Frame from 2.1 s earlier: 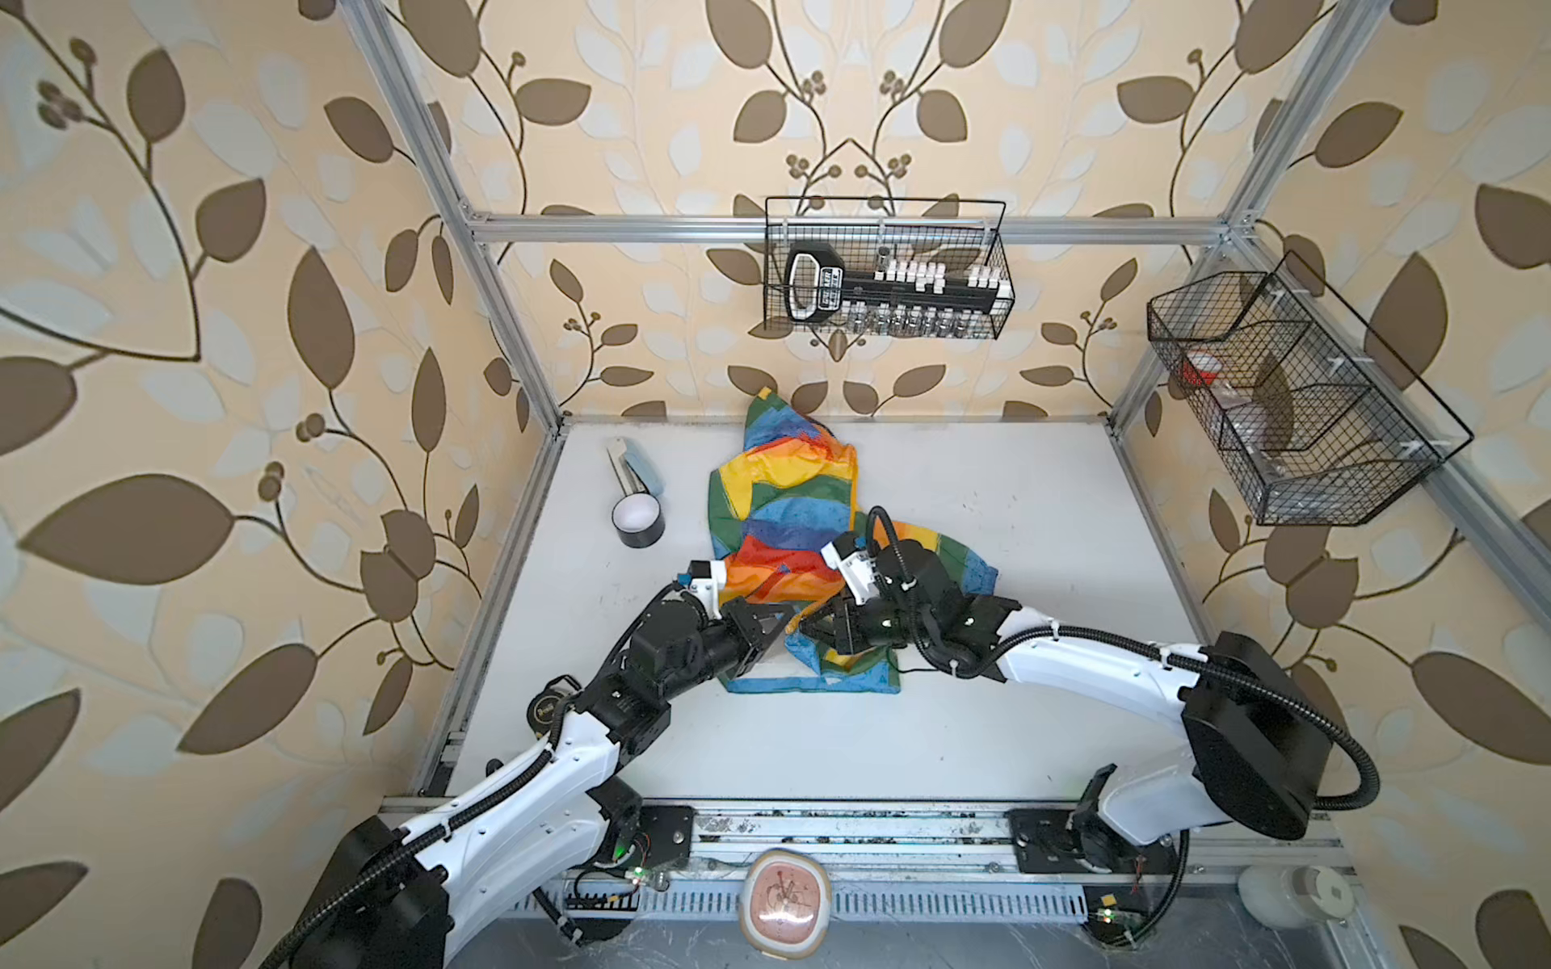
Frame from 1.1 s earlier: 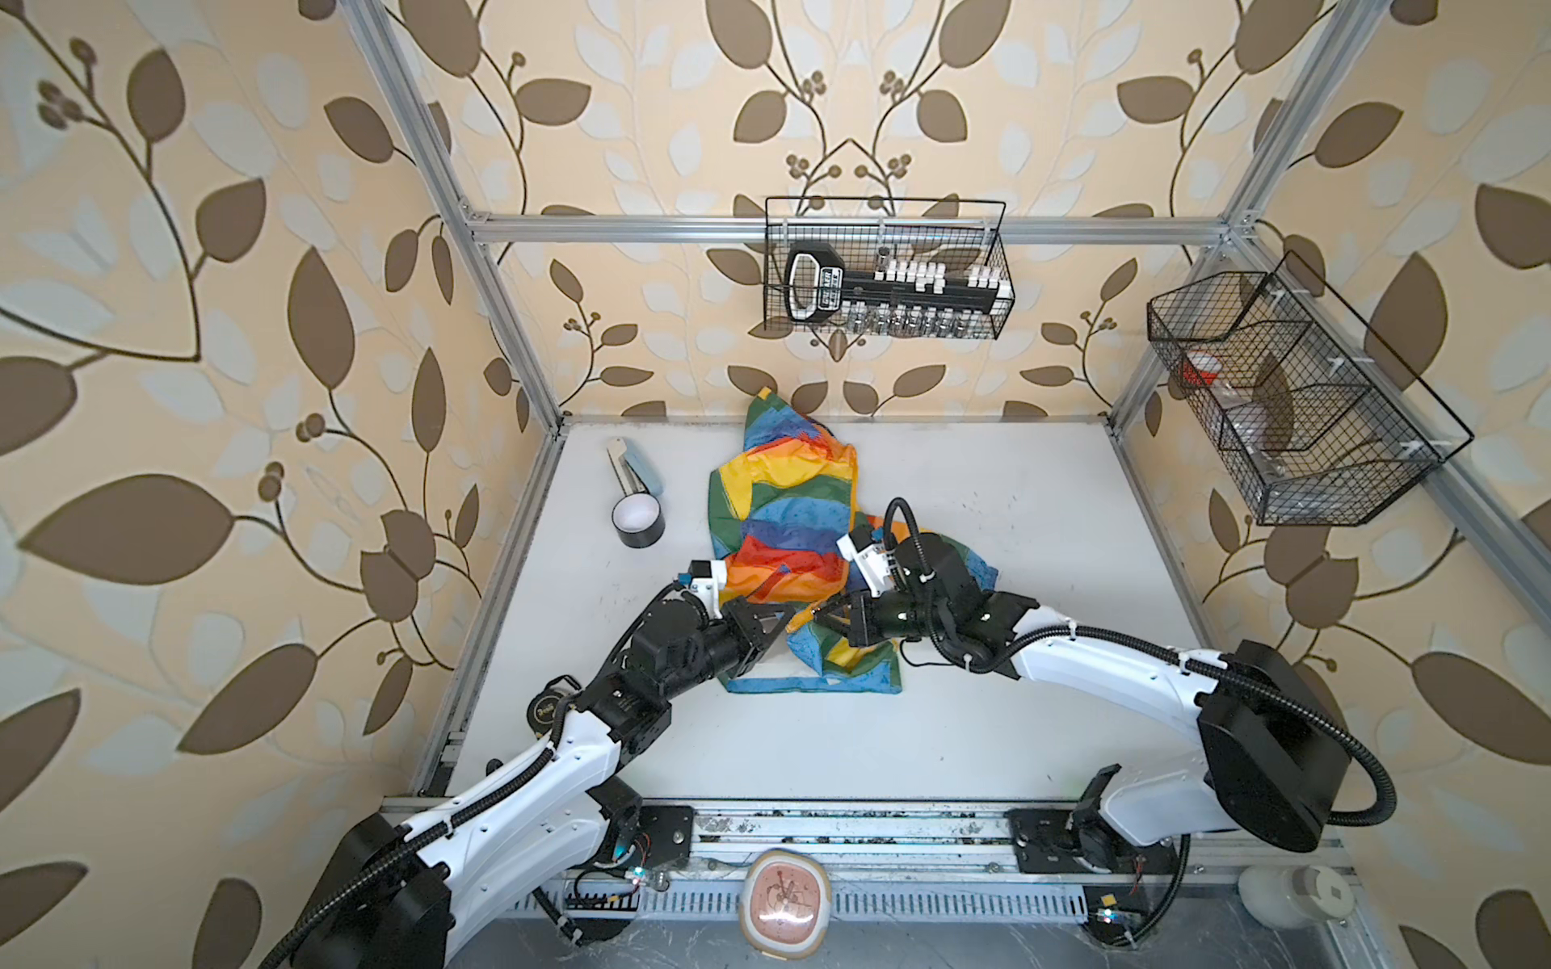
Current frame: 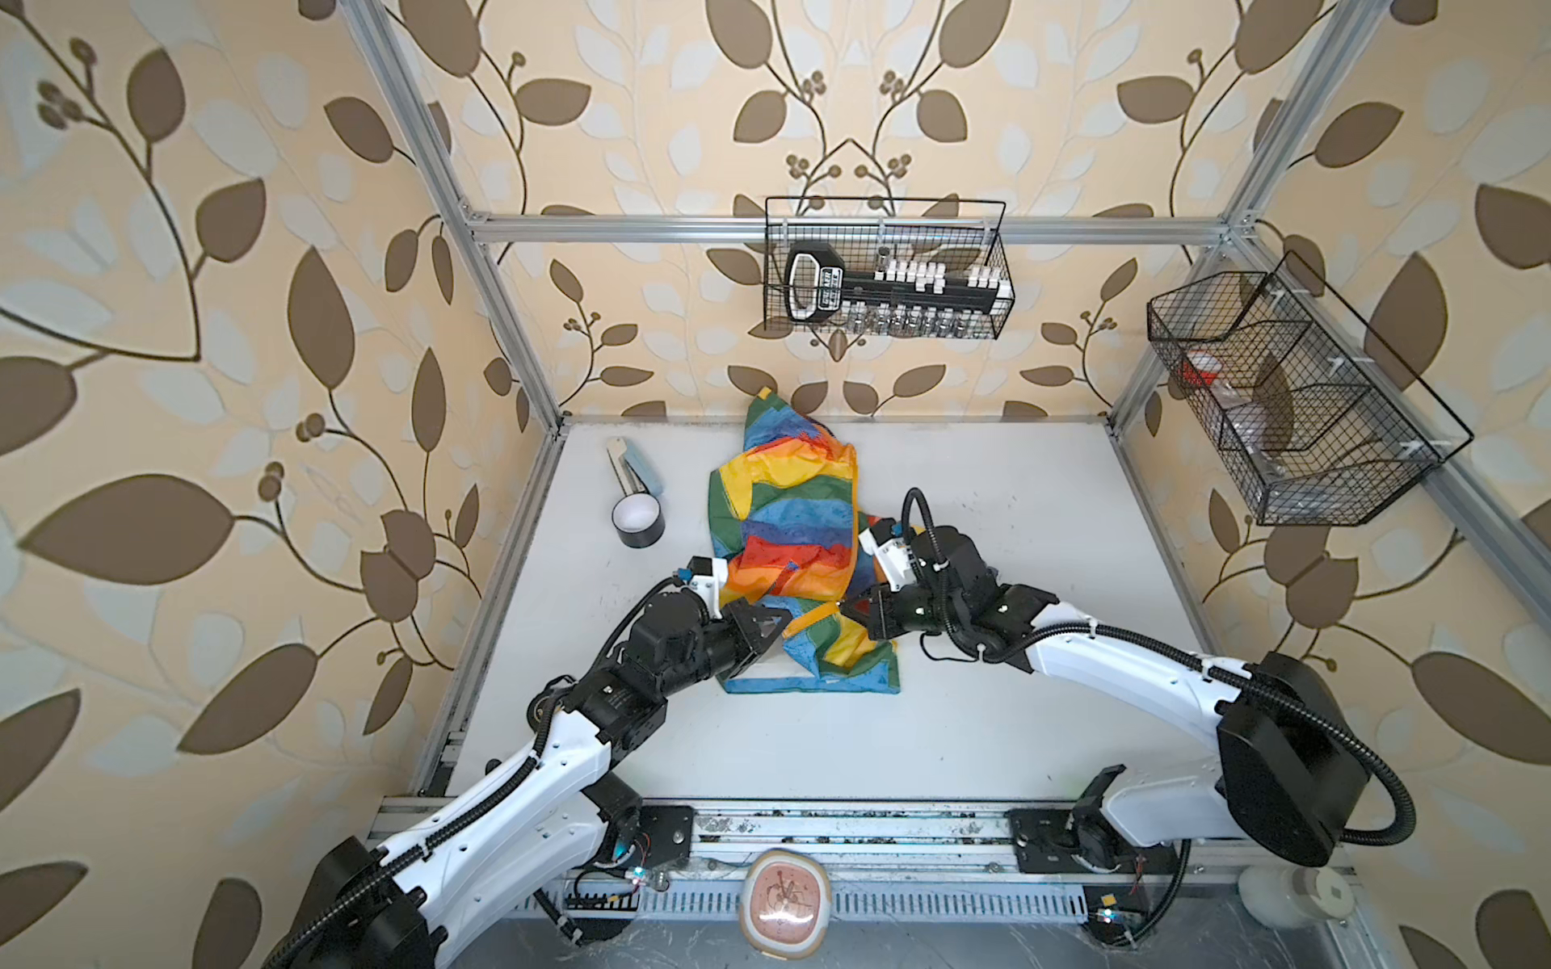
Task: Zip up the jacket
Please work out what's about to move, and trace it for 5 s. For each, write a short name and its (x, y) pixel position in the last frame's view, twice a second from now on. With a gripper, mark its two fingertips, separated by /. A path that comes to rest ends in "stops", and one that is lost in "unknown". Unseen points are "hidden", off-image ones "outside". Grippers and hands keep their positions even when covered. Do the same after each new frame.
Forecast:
rainbow striped jacket: (814, 557) (814, 557) (814, 557) (812, 557) (808, 556) (805, 555) (807, 559) (807, 560) (853, 570) (892, 507) (889, 479)
robot's left gripper: (788, 616)/(788, 615) (777, 616)/(778, 615) (753, 608)/(754, 608) (737, 580)/(739, 580) (720, 559)/(721, 559) (679, 509)/(681, 509) (672, 578)/(674, 578) (678, 599)/(680, 598) (686, 560)/(688, 560) (722, 398)/(724, 397) (715, 348)/(716, 348)
robot's right gripper: (843, 608)/(844, 607) (848, 591)/(848, 590) (849, 581)/(850, 581) (850, 564)/(851, 564) (845, 550)/(846, 550) (804, 517)/(817, 517) (839, 475)/(869, 487) (825, 468)/(837, 477) (909, 447)/(909, 447) (996, 382)/(997, 382) (1034, 347)/(1034, 348)

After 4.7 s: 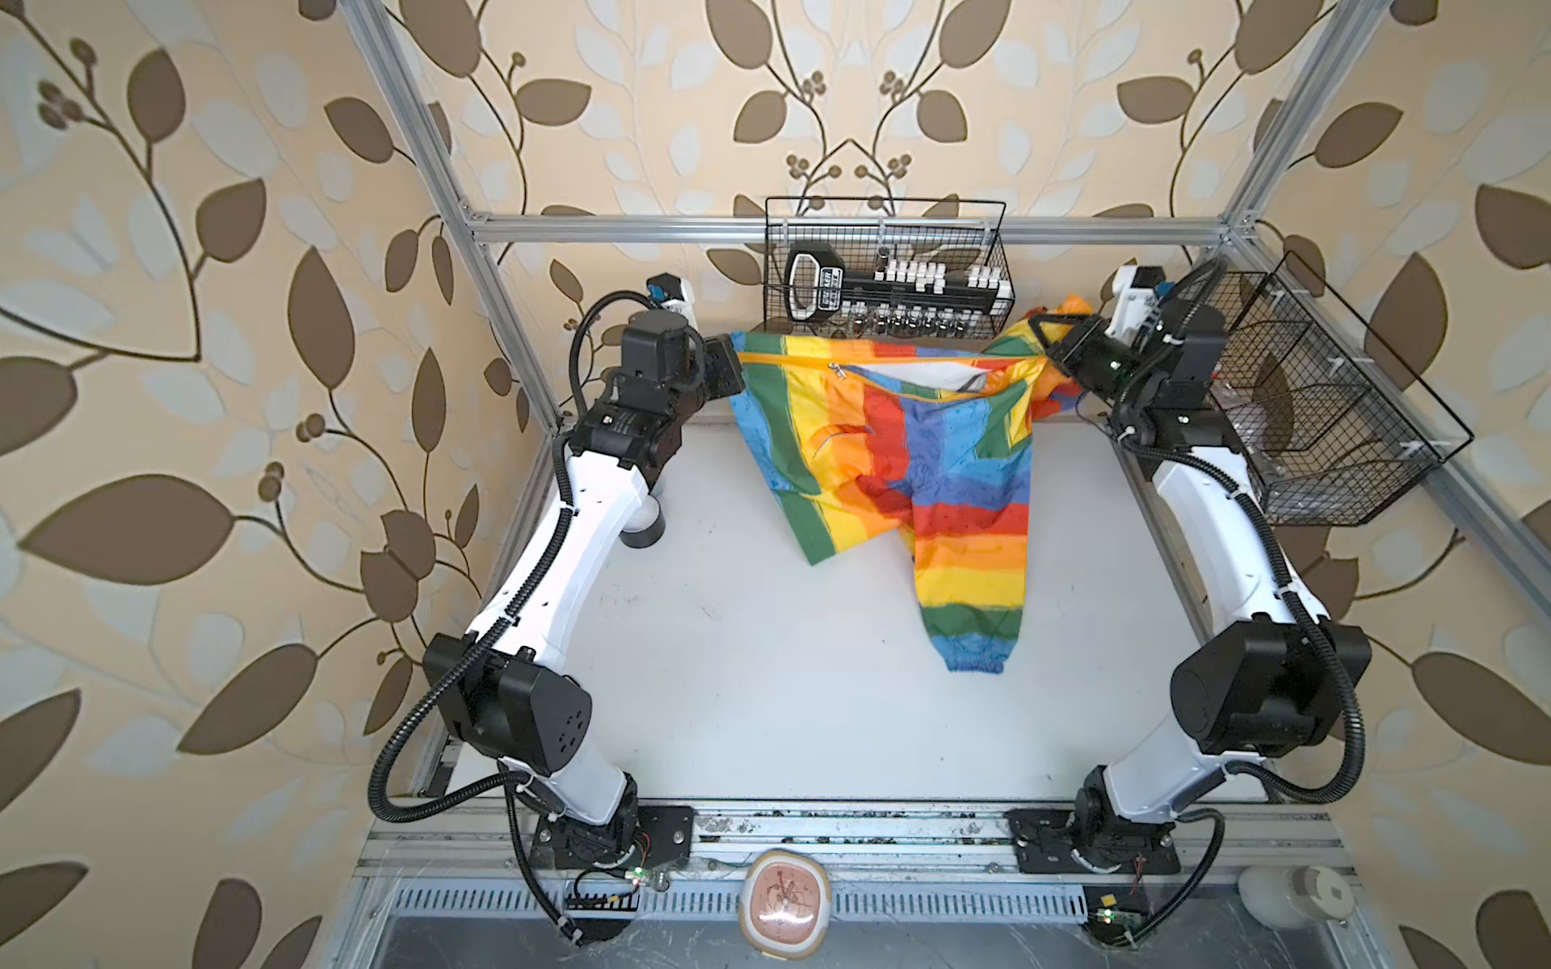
rainbow striped jacket: (909, 453) (875, 497) (863, 546) (854, 586) stops
robot's left gripper: (725, 346)/(727, 346) (703, 445)/(705, 444) (690, 573)/(692, 572) stops
robot's right gripper: (1036, 317)/(1037, 318) (1000, 449)/(1001, 450) (976, 573)/(981, 576) (989, 577)/(1016, 594) (1024, 557)/(1051, 574) (1005, 596)/(1025, 608) (1002, 592)/(1015, 602) (1005, 568)/(1014, 574) (1019, 541)/(1020, 541) (1011, 516)/(1022, 537) (1008, 542)/(1031, 558)

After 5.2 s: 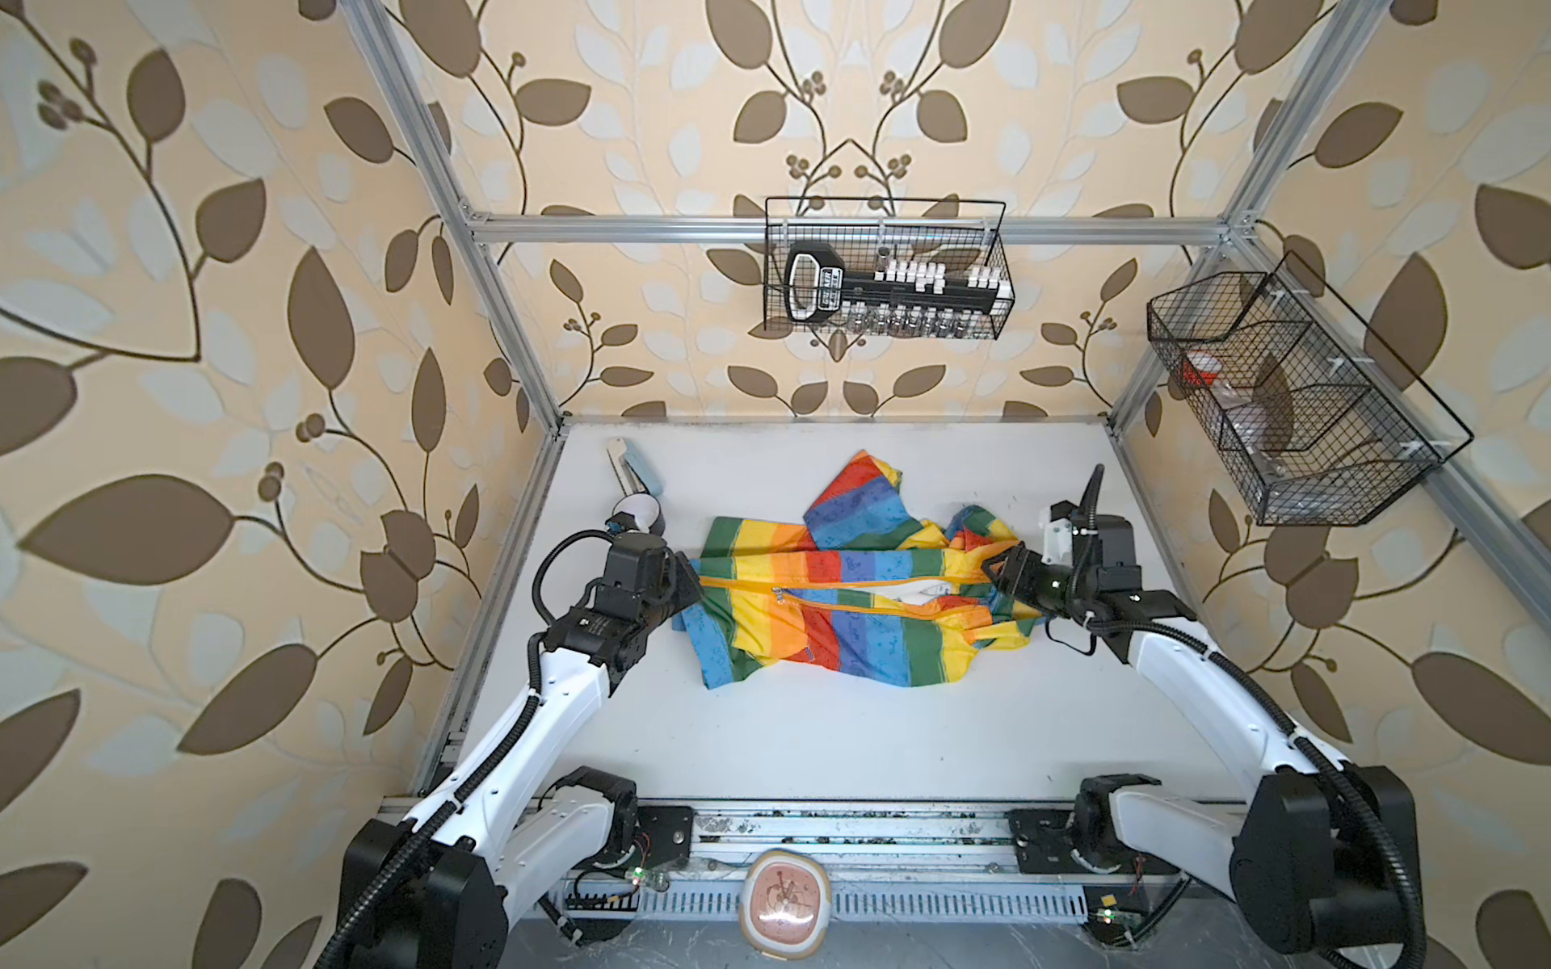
robot's right gripper: (984, 565)/(1011, 577) (969, 607)/(988, 614) (981, 609)/(983, 610) (1009, 595)/(1010, 596) (993, 609)/(995, 610) (994, 620)/(995, 621) (991, 633)/(992, 634) (1000, 595)/(1029, 609) (986, 573)/(1011, 590) (981, 553)/(985, 557) (997, 581)/(998, 582)

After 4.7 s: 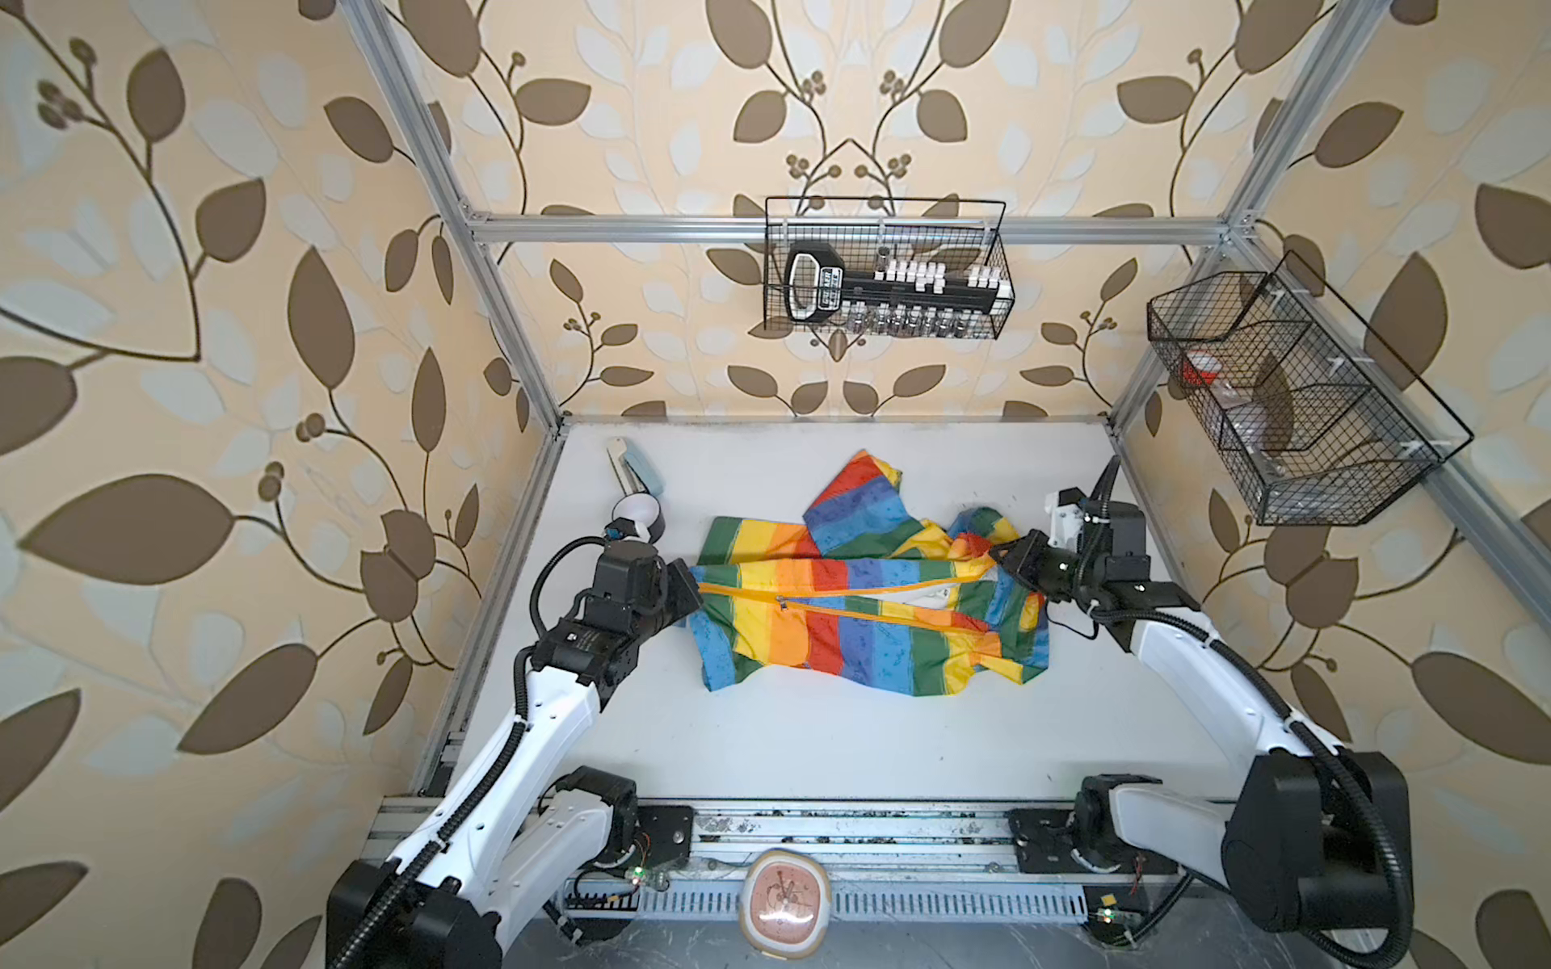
robot's left gripper: (688, 579)/(690, 578) (690, 580)/(692, 579) (710, 565)/(712, 564) (719, 564)/(720, 564) (724, 563)/(725, 563) (725, 565)/(726, 564) (715, 583)/(717, 582) stops
robot's right gripper: (992, 550)/(993, 551) (994, 615)/(995, 616) (1002, 596)/(1023, 611) (918, 581)/(938, 586) (817, 602)/(832, 603) (788, 609)/(803, 612) (774, 598)/(790, 602) (777, 611)/(793, 613) (779, 610)/(787, 611) (785, 607)/(786, 607) (775, 592)/(786, 593)

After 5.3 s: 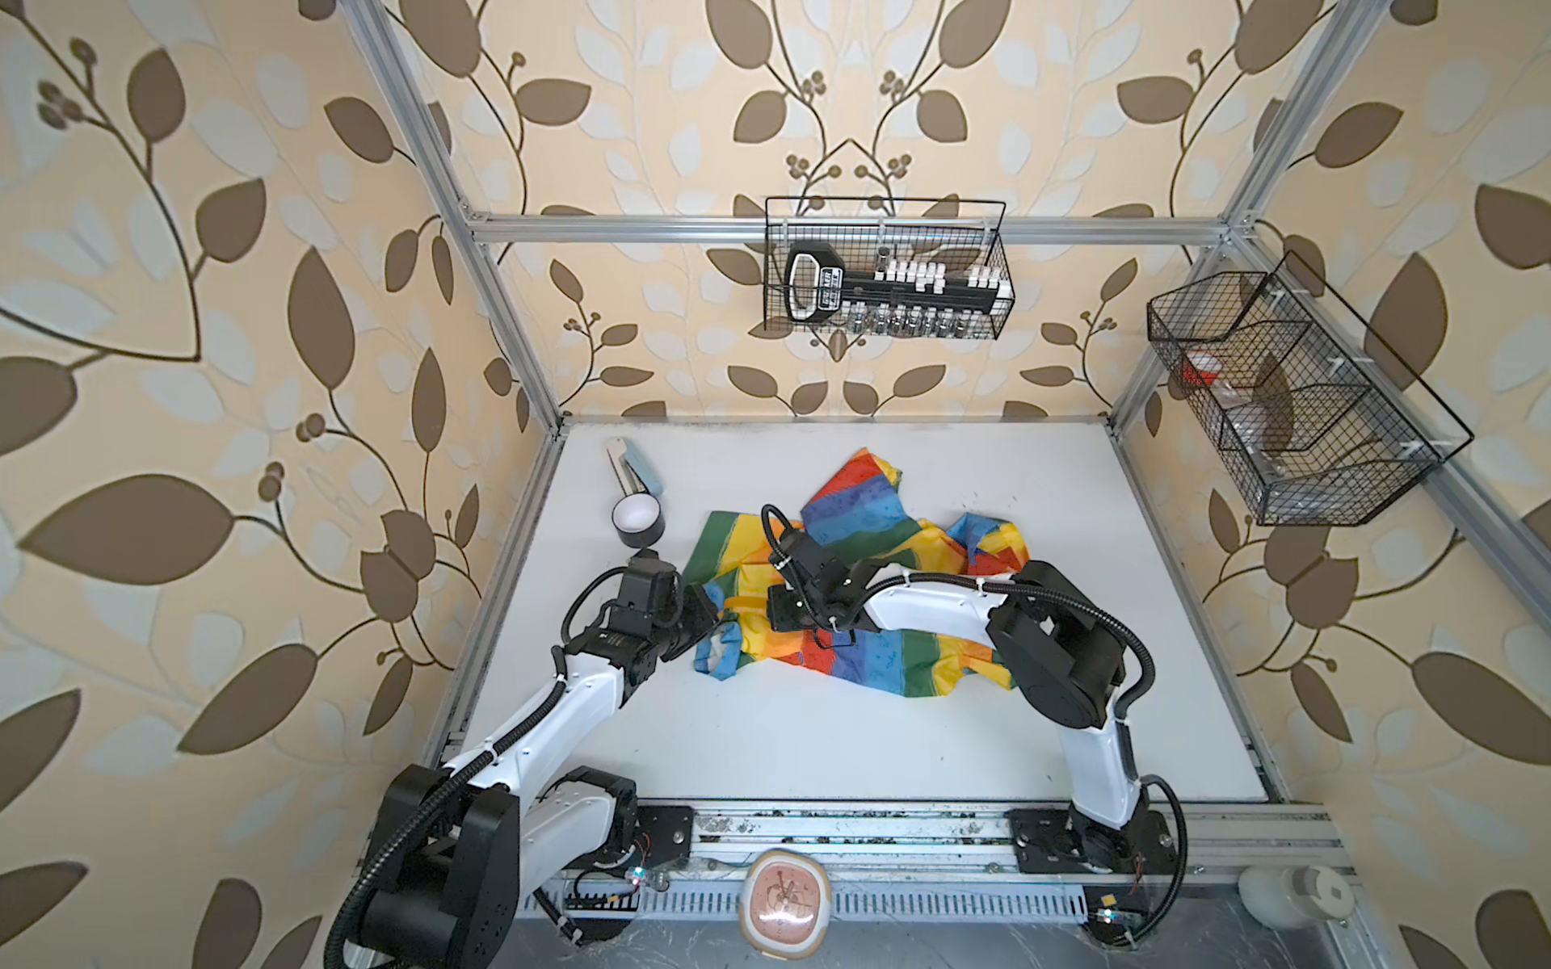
rainbow striped jacket: (856, 591) (853, 589) (851, 589) (861, 591) (853, 584) (843, 579) (843, 579) (846, 578) (862, 580) (890, 588) (899, 591)
robot's left gripper: (713, 610)/(714, 609) (712, 620)/(714, 619) (712, 616)/(713, 615) (710, 616)/(712, 615) (700, 559)/(701, 558) (691, 529)/(693, 528) (687, 562)/(689, 561) (688, 600)/(728, 567) (748, 569)/(773, 552) (784, 581)/(785, 580) (803, 557)/(803, 556)
robot's right gripper: (770, 611)/(784, 609) (774, 608)/(789, 604) (776, 607)/(780, 606) (792, 606)/(794, 606) (838, 591)/(839, 591) (839, 584)/(846, 583) (768, 576)/(790, 576) (767, 572)/(787, 576) (776, 577)/(788, 581) (811, 585)/(824, 592) (834, 569)/(844, 580)

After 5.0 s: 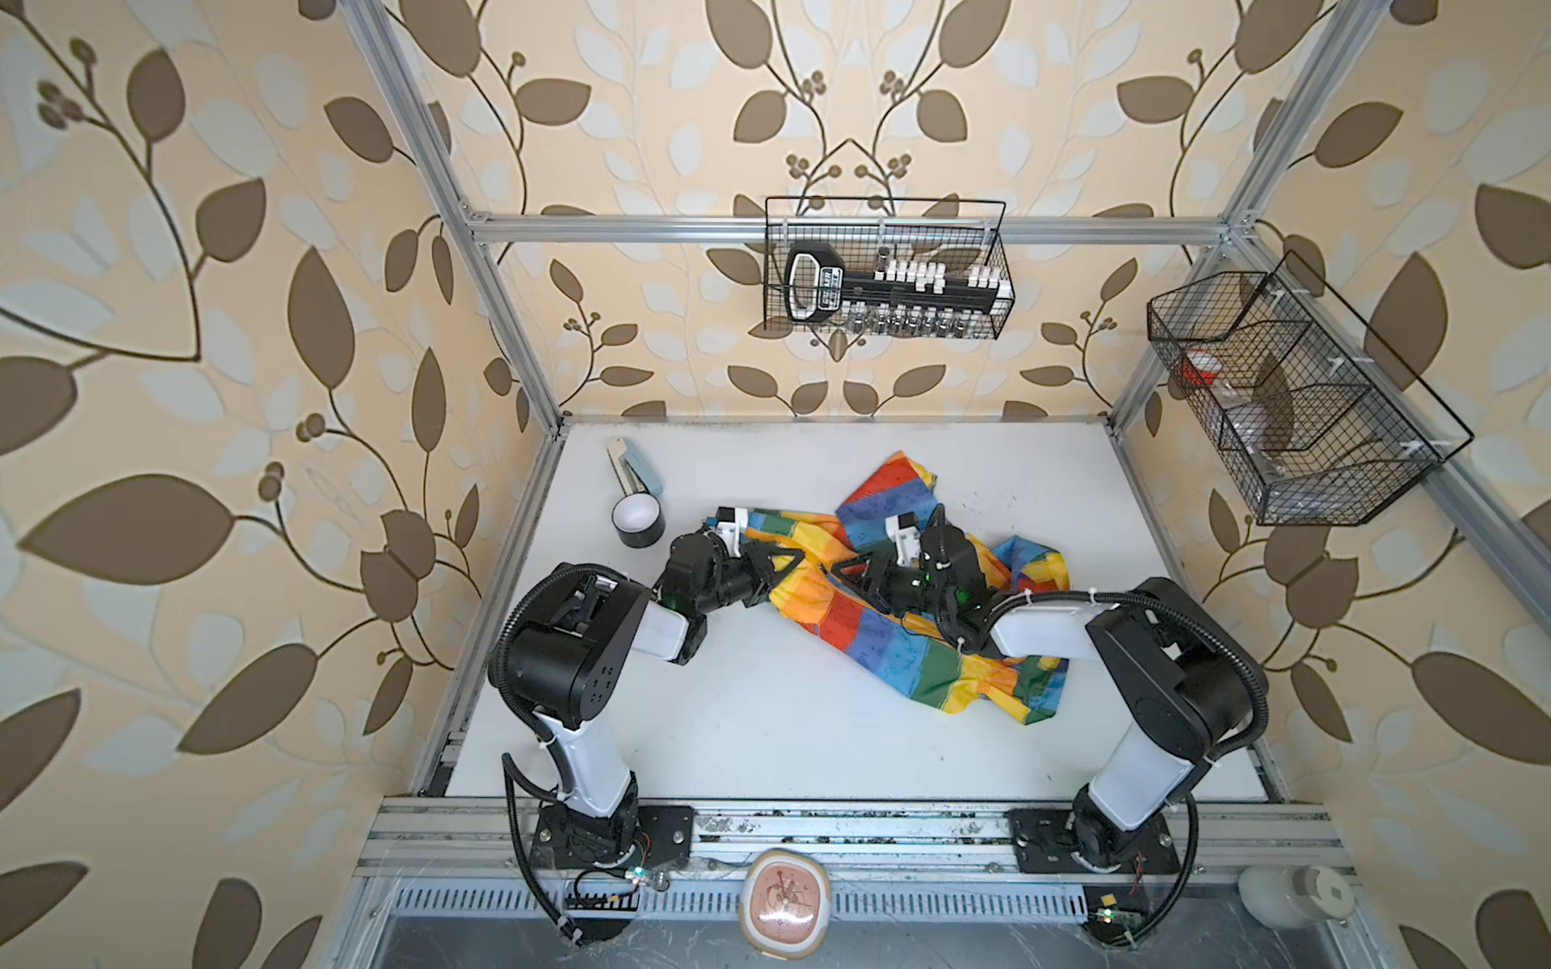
rainbow striped jacket: (899, 591) (904, 594) (906, 589) (906, 589) (906, 589) (906, 589) (906, 589) (858, 560) (819, 550) (810, 562) (797, 577)
robot's left gripper: (802, 557)/(803, 556) (818, 549)/(819, 547) (825, 534)/(826, 533) (825, 533)/(826, 531) (825, 533)/(826, 532) (826, 533)/(826, 532) (826, 534)/(826, 533) (771, 483)/(773, 481) (711, 505)/(713, 504) (652, 575)/(701, 542) (590, 568)/(652, 549)
robot's right gripper: (834, 569)/(844, 580) (834, 553)/(839, 566) (829, 548)/(831, 560) (843, 549)/(843, 558) (843, 548)/(843, 553) (840, 552)/(840, 554) (841, 553)/(841, 553) (892, 553)/(893, 553) (981, 571)/(982, 572) (920, 553)/(945, 560) (1055, 540)/(1081, 550)

